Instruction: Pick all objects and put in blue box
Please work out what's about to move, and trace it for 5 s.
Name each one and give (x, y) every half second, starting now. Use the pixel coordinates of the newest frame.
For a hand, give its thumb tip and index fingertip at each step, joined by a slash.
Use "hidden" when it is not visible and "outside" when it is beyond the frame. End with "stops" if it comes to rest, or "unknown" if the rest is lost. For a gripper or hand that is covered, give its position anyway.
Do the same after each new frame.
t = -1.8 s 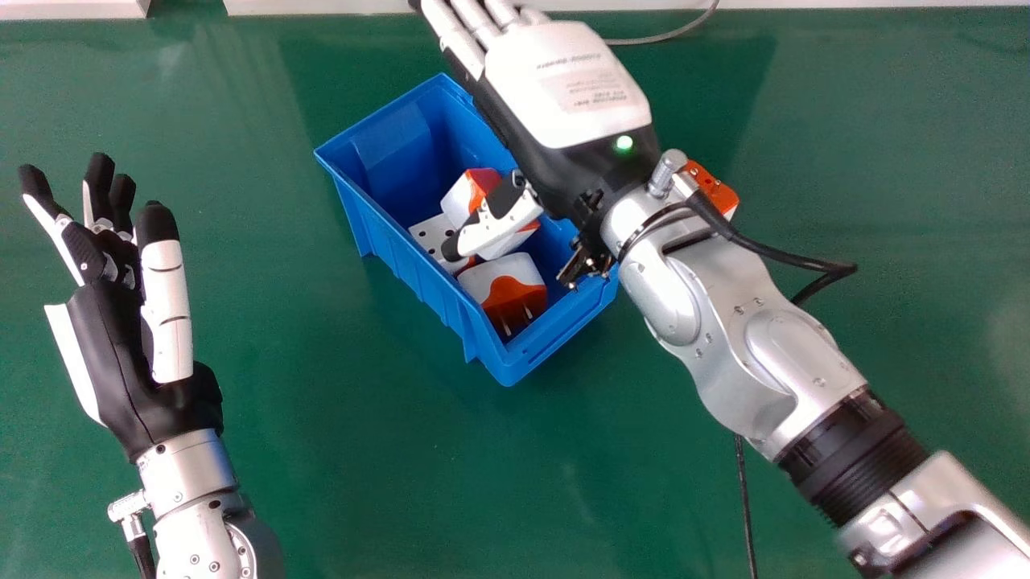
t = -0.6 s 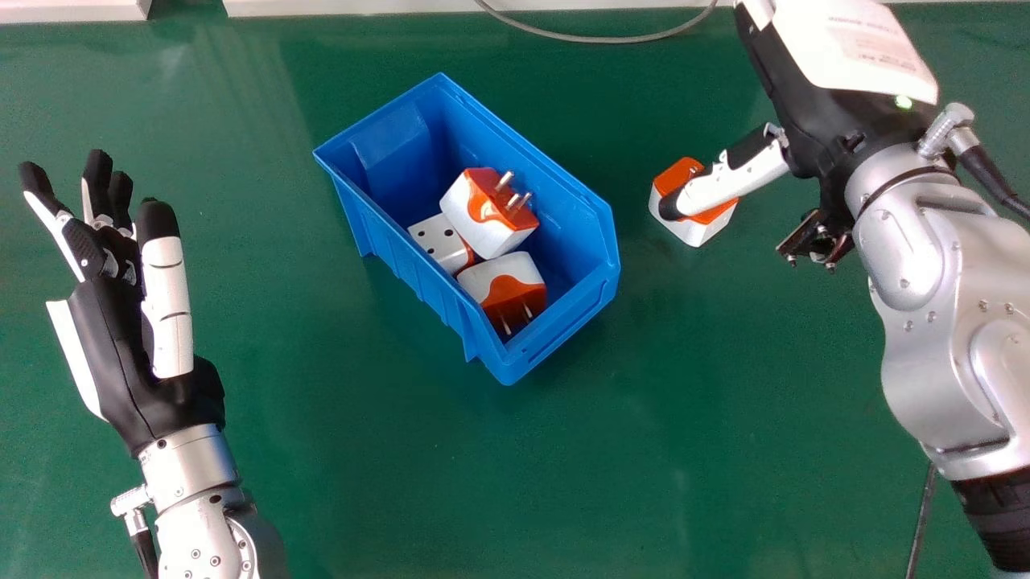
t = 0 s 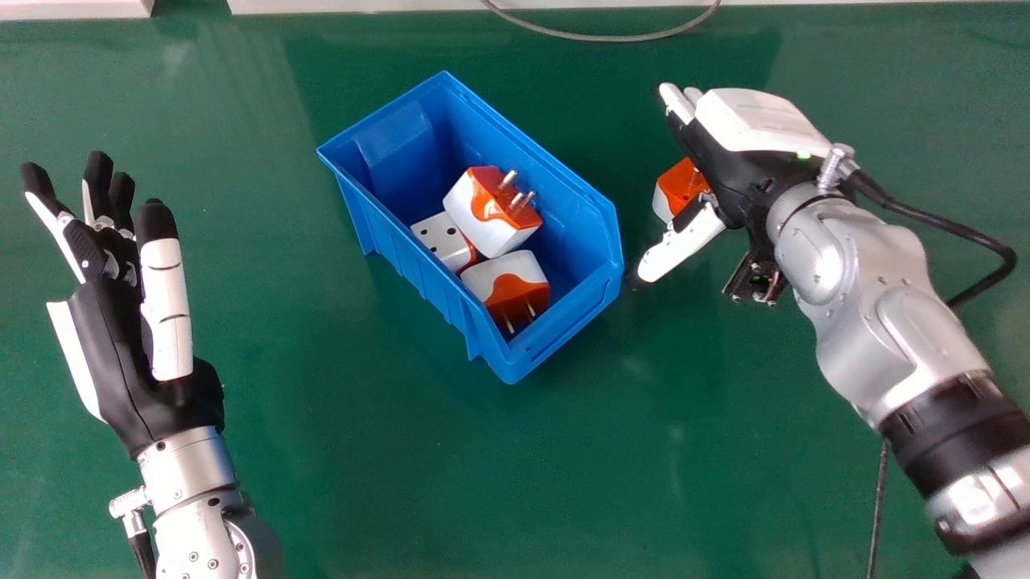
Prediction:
orange and white plug adapter: (694, 201) (694, 201) (692, 222) (691, 239) (692, 238) (691, 232) (690, 230) (689, 232) (688, 234) (685, 244) (685, 265)
right robot hand: (629, 283)/(661, 93) (631, 288)/(629, 116) (626, 251)/(625, 138) (621, 216)/(620, 150) (612, 189)/(614, 119) (663, 262)/(654, 168) (664, 292)/(663, 148) (651, 312)/(651, 157) (637, 335)/(637, 179) (635, 324)/(636, 187) (633, 309)/(636, 205)

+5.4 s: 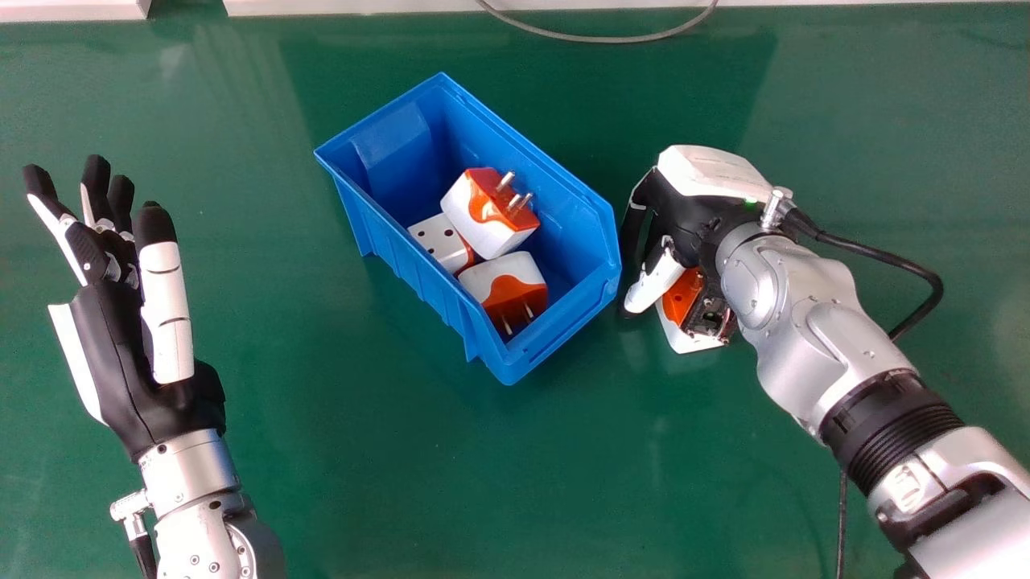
orange and white plug adapter: (695, 307) (696, 307) (697, 307) (697, 307) (697, 307) (697, 307) (697, 307) (697, 307) (693, 328) (689, 349) (690, 352)
right robot hand: (624, 310)/(629, 267) (618, 280)/(617, 221) (613, 245)/(607, 174) (613, 206)/(613, 132) (618, 279)/(634, 140) (618, 325)/(646, 147) (610, 364)/(645, 195) (615, 387)/(640, 228) (617, 365)/(628, 240) (613, 343)/(622, 258) (623, 346)/(630, 277)

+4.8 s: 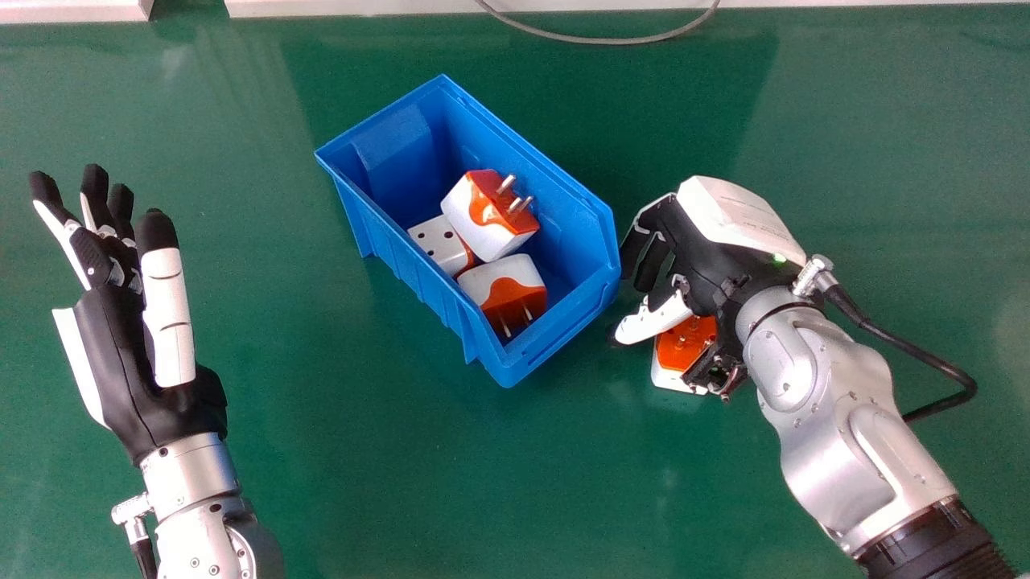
orange and white plug adapter: (689, 349) (692, 355) (703, 365) (705, 367) (705, 367) (705, 367) (706, 364) (704, 352) (700, 338) (686, 305) (634, 196)
right robot hand: (613, 341)/(624, 270) (637, 354)/(639, 288) (629, 409)/(639, 240) (628, 420)/(641, 230) (668, 466)/(650, 269) (684, 486)/(661, 289) (676, 451)/(644, 279) (669, 423)/(643, 278) (662, 397)/(646, 279) (645, 358)/(637, 256) (585, 265)/(579, 138)

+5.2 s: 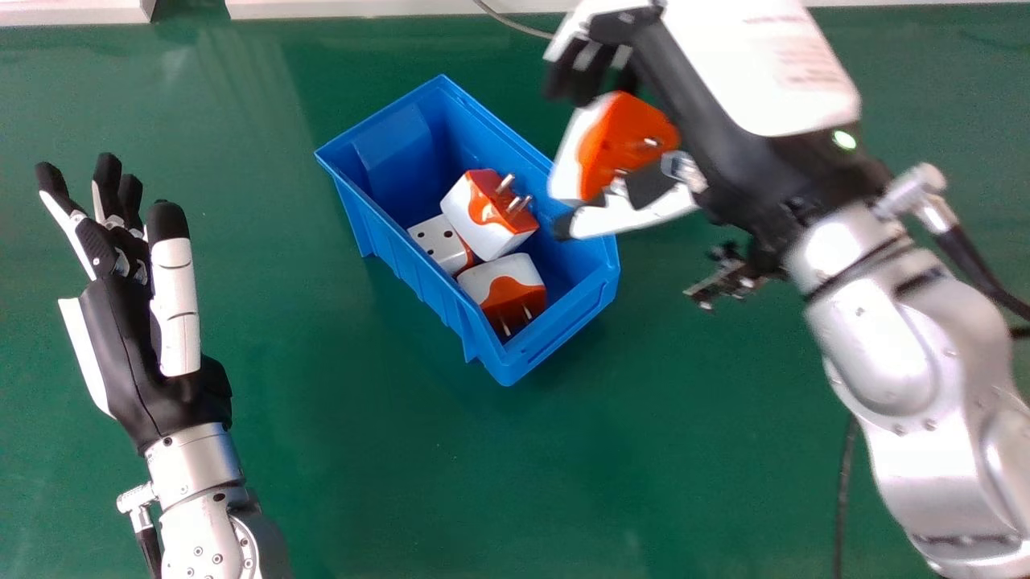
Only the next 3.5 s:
orange and white plug adapter: (613, 153) (497, 143) (509, 190) (530, 217) (548, 238) (565, 259) stops
orange and white plug adapter: (443, 248) (443, 248) (436, 236) (437, 228) stops
right robot hand: (562, 228)/(555, 90) (457, 214)/(435, 97) (470, 253)/(449, 156) (478, 256)/(445, 123) (489, 238)/(541, 63) (500, 216)/(665, 0) (750, 204)/(893, 93) (779, 214)/(929, 105)

